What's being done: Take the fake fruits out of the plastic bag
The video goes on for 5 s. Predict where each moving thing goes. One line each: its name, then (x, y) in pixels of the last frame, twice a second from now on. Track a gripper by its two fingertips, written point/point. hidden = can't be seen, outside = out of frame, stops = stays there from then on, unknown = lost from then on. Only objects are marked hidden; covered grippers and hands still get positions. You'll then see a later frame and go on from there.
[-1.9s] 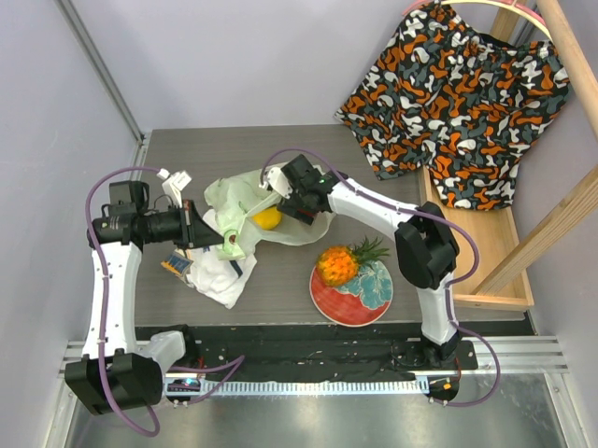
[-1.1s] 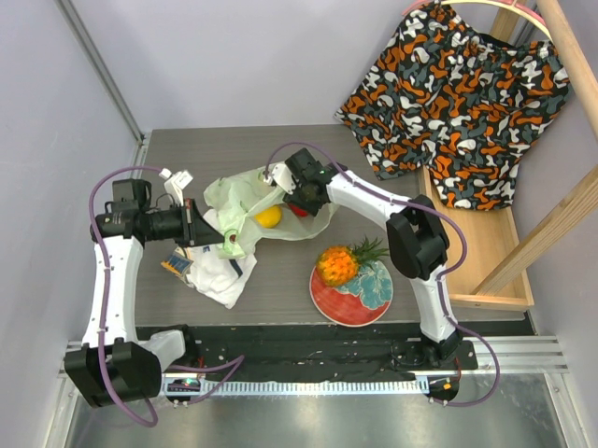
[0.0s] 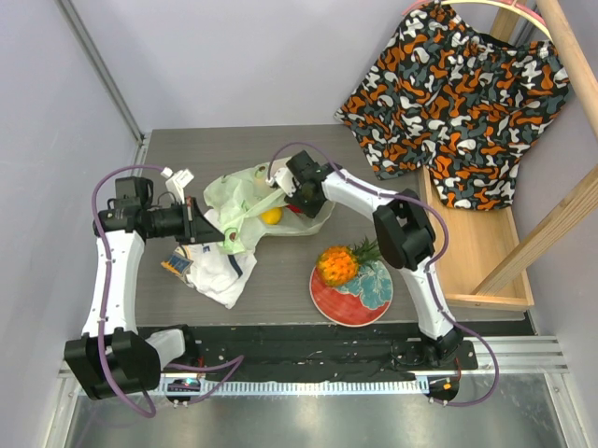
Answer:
pale green plastic bag: (268, 203) (270, 199) (275, 197) (273, 195) (267, 193) (263, 192) (261, 187) (270, 181) (278, 180) (280, 183) (280, 185)
red bell pepper: (296, 205) (299, 201) (297, 199) (296, 197) (295, 194) hidden (286, 188) (309, 216) (359, 264) (370, 270) (373, 275)
robot's left gripper: (224, 236)/(224, 236) (224, 233)/(224, 233) (224, 214)/(224, 214) (222, 191)/(222, 191) (224, 207)/(224, 207) (224, 212)/(224, 212) (226, 208)/(226, 208) (226, 192)/(226, 192) (225, 191)/(225, 191) (224, 197)/(224, 197) (224, 202)/(224, 202)
robot's right gripper: (310, 215)/(313, 210) (307, 213)/(307, 213) (302, 214)/(308, 202) (282, 200)/(287, 182) (291, 201)/(295, 173) (298, 205)/(299, 181) (287, 197)/(293, 169) (310, 221)/(314, 191) (388, 295)/(379, 265) (383, 287)/(376, 260) (380, 286)/(373, 254)

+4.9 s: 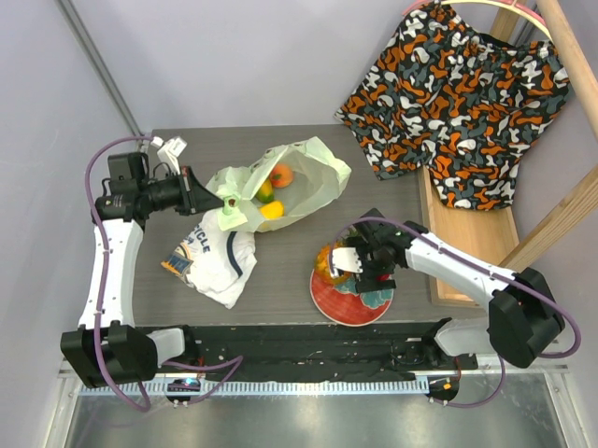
pale green plastic bag: (280, 185) (278, 187) (268, 194) (261, 213) (256, 218) (255, 216) (259, 215) (263, 215) stops
orange peach: (280, 175) (280, 175) (280, 177) (292, 218) (296, 233) hidden (276, 212) hidden hidden hidden hidden
oblong yellow fruit: (269, 211) (269, 212) (268, 214) (264, 227) (264, 232) (264, 232) (267, 228) stops
green and orange mango: (263, 189) (263, 189) (265, 191) hidden hidden hidden hidden (278, 212) stops
robot's left gripper: (224, 202)/(224, 202) (225, 209)/(225, 209) (223, 220)/(223, 220) (215, 220)/(215, 220) (216, 245)/(216, 245) (217, 243)/(217, 243) (219, 234)/(219, 234) (221, 222)/(221, 222) stops
robot's right gripper: (378, 284)/(371, 253) (372, 256)/(371, 219) (295, 192)/(301, 176) (276, 249)/(279, 232) (283, 232)/(291, 205) (291, 243)/(297, 219) (282, 233)/(283, 208) (318, 245)/(313, 216) (384, 296)/(377, 269) (381, 305)/(373, 280) (384, 308)/(373, 278)

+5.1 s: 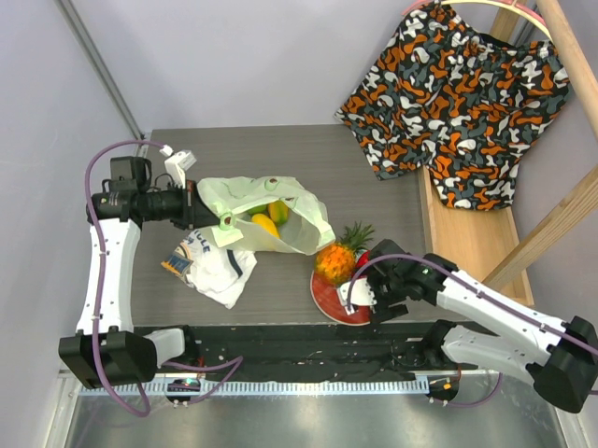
pale green plastic bag: (264, 215) (264, 216) (264, 217) (262, 219) (258, 221) (254, 222) (251, 222) (252, 219) (255, 214) stops
oblong yellow fruit: (264, 226) (264, 227) (264, 228) (264, 228) (265, 229) (266, 237) (267, 238) (267, 234) (272, 218) (309, 249) (332, 282)
robot's left gripper: (220, 220)/(220, 220) (221, 224)/(221, 224) (224, 228)/(224, 228) (226, 219)/(226, 219) (219, 233)/(219, 233) (221, 253)/(221, 253) (224, 256)/(224, 256) (225, 249)/(225, 249) (224, 223)/(224, 222) (221, 215)/(222, 215) (220, 215)/(220, 215)
robot's right gripper: (385, 307)/(374, 276) (372, 267)/(368, 232) (277, 211)/(278, 204) (267, 229)/(267, 226) (265, 269)/(265, 261) (265, 238)/(280, 213) (258, 241)/(273, 220) (259, 244)/(269, 223) (258, 222)/(266, 196) (314, 263)/(314, 235) (331, 297)/(332, 272)

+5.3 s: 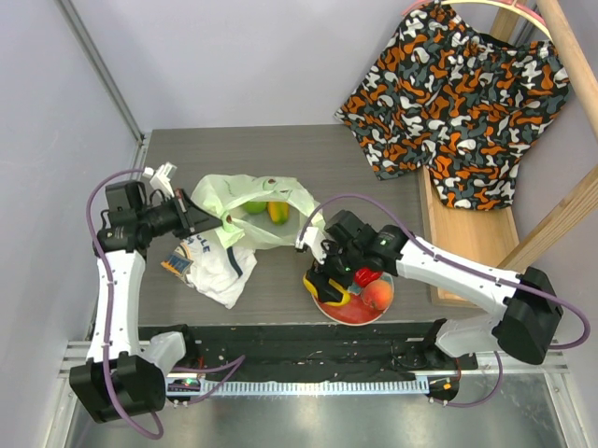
pale green plastic bag: (257, 212) (260, 212) (260, 212) (256, 212) (256, 214) (258, 218) (263, 217) (264, 221) (252, 221) (242, 226) (240, 226)
oblong yellow fruit: (327, 291) (332, 294) (339, 294) stops
round green fruit: (254, 203) (254, 203) (254, 203) (254, 203) (255, 203) (256, 204) (258, 204) (257, 206) (254, 211) (266, 218) (264, 217)
robot's left gripper: (221, 221)/(221, 221) (219, 223)/(219, 222) (219, 223)/(219, 223) (220, 222)/(220, 222) (219, 221)/(219, 221) (224, 236)/(224, 236) (225, 243)/(225, 243) (221, 241)/(221, 241) (220, 254)/(220, 254) (221, 262)/(221, 262) (221, 259)/(221, 259)
robot's right gripper: (321, 298)/(328, 276) (322, 301)/(333, 281) (323, 301)/(337, 275) (312, 275)/(322, 252) (288, 216)/(293, 204) (279, 224)/(283, 216) (277, 185)/(283, 174) (273, 235)/(279, 229) (265, 211)/(282, 199) (251, 216)/(270, 201) (263, 244)/(282, 226)

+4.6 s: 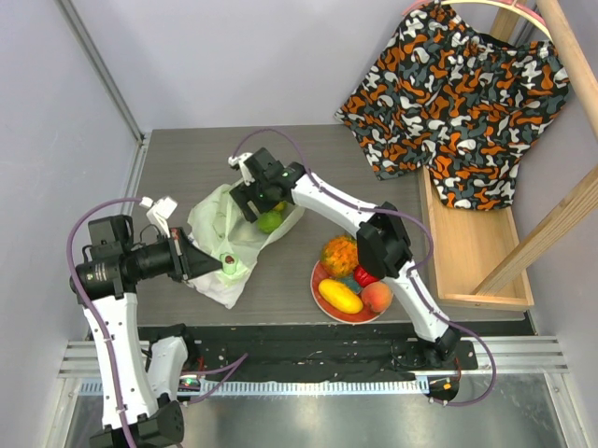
pale green plastic bag: (240, 227) (240, 226) (245, 207) (271, 178) (260, 159) (227, 177) (204, 191) stops
round green fruit: (269, 220) (262, 216) (260, 196) (269, 225) (250, 196) (273, 219) (316, 252) (354, 278) stops
robot's left gripper: (221, 261)/(221, 261) (221, 258)/(221, 258) (219, 241)/(219, 241) (211, 196)/(211, 196) (202, 166)/(202, 166) (199, 162)/(199, 162) (203, 173)/(203, 173) (203, 174)/(203, 174) (205, 179)/(205, 179) stops
robot's right gripper: (247, 220)/(267, 204) (264, 242)/(280, 226) (253, 212)/(268, 194) (275, 246)/(278, 222) (245, 216)/(252, 202) (280, 255)/(276, 231) (334, 273)/(327, 246) (374, 294)/(363, 268) (363, 296)/(353, 270) (364, 294)/(355, 268) (367, 295)/(357, 263)

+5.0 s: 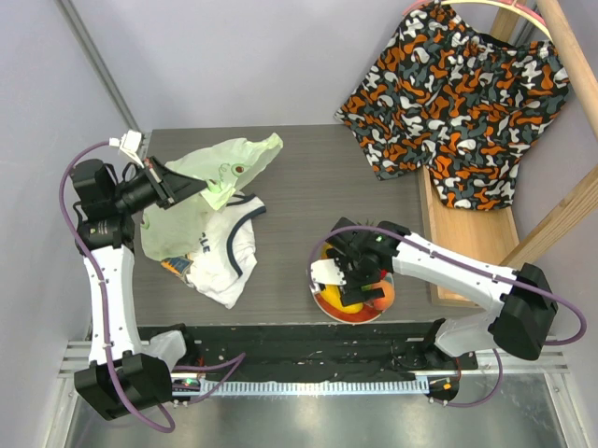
pale green plastic bag: (205, 194) (206, 195) (214, 200) (229, 201) (220, 208) (213, 209) (216, 202) (261, 168) (315, 177) (320, 183) (322, 193)
robot's left gripper: (205, 182)/(205, 182) (206, 183)/(206, 183) (216, 218)/(216, 218) (214, 237)/(214, 237) (207, 230)/(208, 230) (206, 222)/(206, 222) (205, 216)/(205, 216) (221, 149)/(221, 149) (260, 212)/(261, 212) (265, 218)/(266, 218) (264, 218)/(264, 218)
robot's right gripper: (367, 294)/(356, 262) (353, 280)/(343, 246) (269, 224)/(275, 200) (275, 276)/(277, 258) (259, 211)/(271, 183) (282, 201)/(299, 172) (279, 200)/(290, 178) (328, 104)/(328, 104) (366, 165)/(366, 165) (366, 177)/(386, 162) (320, 205)/(321, 200)

